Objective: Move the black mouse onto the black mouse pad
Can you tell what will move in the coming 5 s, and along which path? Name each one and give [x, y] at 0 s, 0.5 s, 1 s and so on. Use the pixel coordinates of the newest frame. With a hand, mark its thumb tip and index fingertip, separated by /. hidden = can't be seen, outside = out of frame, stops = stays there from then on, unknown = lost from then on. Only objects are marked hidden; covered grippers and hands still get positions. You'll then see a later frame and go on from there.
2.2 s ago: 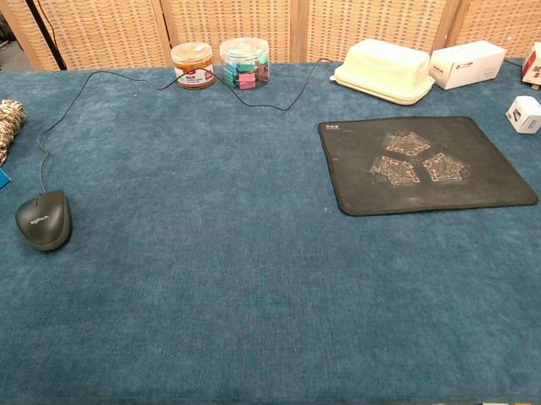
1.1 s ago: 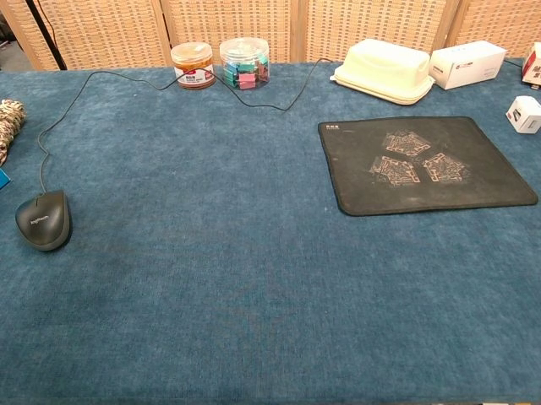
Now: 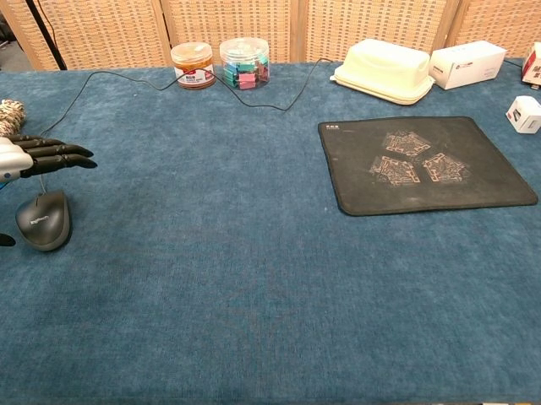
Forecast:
black wired mouse: [43, 220] [43, 219] [65, 197] [177, 191] [278, 219] [320, 226] stops
left robot hand: [14, 242]/[96, 165] [26, 245]/[74, 210] [47, 223]/[96, 186] [156, 210]/[210, 176] [258, 241]/[309, 208] [301, 251]/[344, 214] [295, 247]/[360, 180] [199, 184]/[270, 79] [106, 122]/[168, 2] outside outside

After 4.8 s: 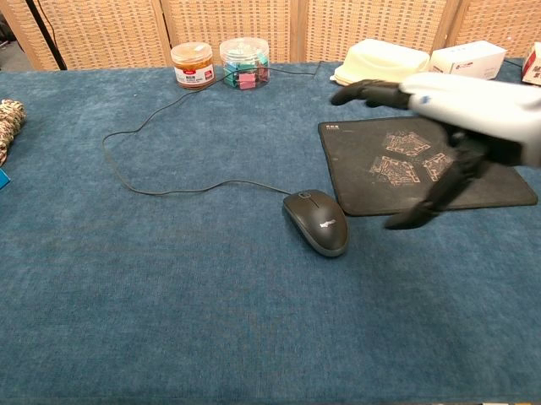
black wired mouse: [317, 223] [317, 223] [317, 223] [320, 220] [330, 209] [336, 204] [332, 187] [357, 151] [405, 130] [429, 133] [427, 144]
right robot hand: [386, 225]/[332, 101] [280, 246]/[244, 129] [272, 246]/[250, 146] [288, 240]/[271, 145] [316, 234]/[300, 146] [327, 230]/[316, 173] [323, 214]/[315, 161] [344, 173]/[346, 125] [390, 146]/[399, 106] [414, 148]/[425, 111] [414, 161]/[423, 124]

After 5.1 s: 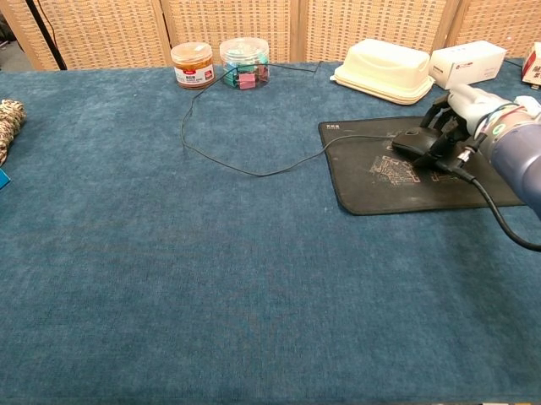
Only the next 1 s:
right robot hand: [414, 164]/[423, 127] [412, 149]/[421, 97] [449, 118]/[456, 23]

